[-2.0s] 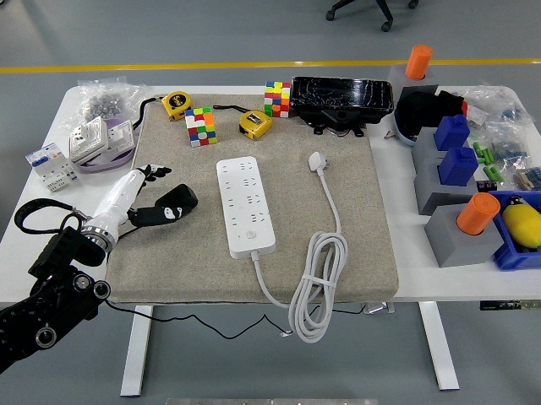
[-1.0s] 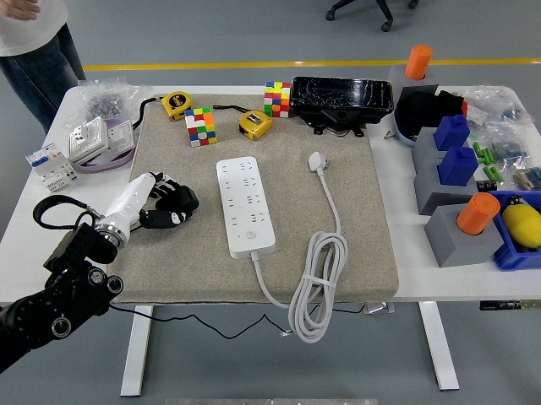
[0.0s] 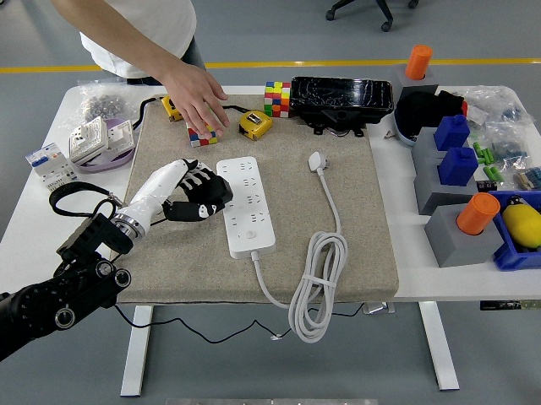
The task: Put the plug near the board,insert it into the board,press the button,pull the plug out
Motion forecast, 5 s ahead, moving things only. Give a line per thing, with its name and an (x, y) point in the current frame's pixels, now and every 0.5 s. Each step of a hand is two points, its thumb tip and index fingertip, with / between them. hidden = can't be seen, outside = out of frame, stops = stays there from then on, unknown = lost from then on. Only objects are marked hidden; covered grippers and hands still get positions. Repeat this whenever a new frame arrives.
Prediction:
left robot hand: (222, 206)/(211, 175) (231, 208)/(218, 172) (229, 211)/(215, 173) (227, 212)/(216, 173) (224, 209)/(222, 167) (224, 197)/(214, 147) (205, 173)/(185, 123) (198, 165)/(174, 119) (206, 178)/(184, 140) (222, 201)/(205, 165) (232, 214)/(222, 183)
human hand: (227, 98)/(229, 124) (242, 116)/(243, 144) (251, 136)/(251, 164) stops

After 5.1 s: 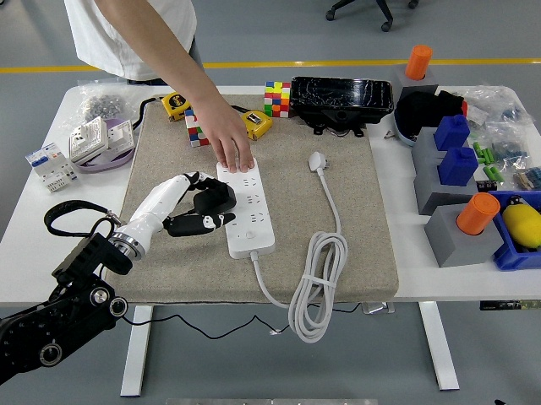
left robot hand: (234, 216)/(226, 186) (245, 215)/(232, 183) (259, 213)/(248, 181) (260, 210)/(248, 181) (262, 205)/(250, 175) (260, 208)/(250, 177) (248, 248)/(250, 211) (241, 260)/(253, 226) (240, 266)/(253, 235) (244, 258)/(256, 230) (253, 245)/(260, 222)

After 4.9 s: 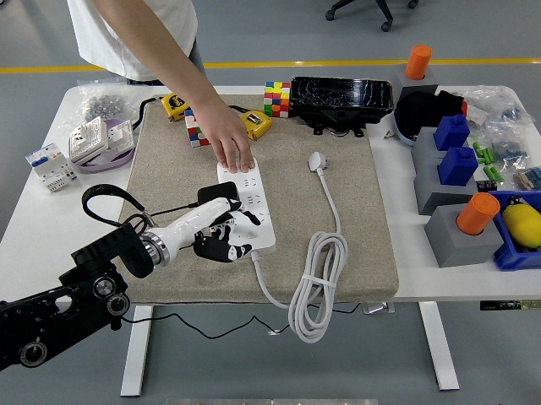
left robot hand: (251, 247)/(260, 224) (260, 235)/(260, 214) (260, 239)/(260, 219) (258, 247)/(258, 227) (256, 251)/(256, 230) (254, 261)/(254, 226) (255, 261)/(257, 227) (251, 265)/(255, 232) (254, 261)/(256, 228) (257, 204)/(254, 178) (251, 192)/(248, 166)

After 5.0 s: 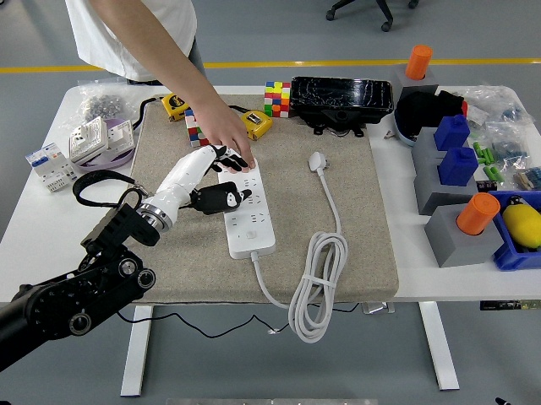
black power adapter plug: (218, 198) (218, 198) (218, 198) (219, 198) (215, 188) (185, 193) (182, 199) stops
left robot hand: (251, 192)/(248, 166) (244, 208)/(238, 167) (238, 213)/(232, 177) (234, 212)/(226, 179) (231, 200)/(221, 166) (204, 202)/(192, 170) (201, 203)/(191, 172) (187, 190)/(176, 163) (154, 166)/(137, 142) (132, 142)/(112, 123) (125, 143)/(107, 126)
human hand: (249, 137)/(254, 166) (249, 137)/(254, 166) (249, 137)/(254, 166) (249, 137)/(254, 167) (249, 137)/(254, 167) (244, 111)/(248, 131) outside outside outside outside outside
right robot hand: outside outside outside outside outside outside outside outside (500, 403)/(495, 397) (497, 403)/(489, 386) (495, 403)/(489, 393)

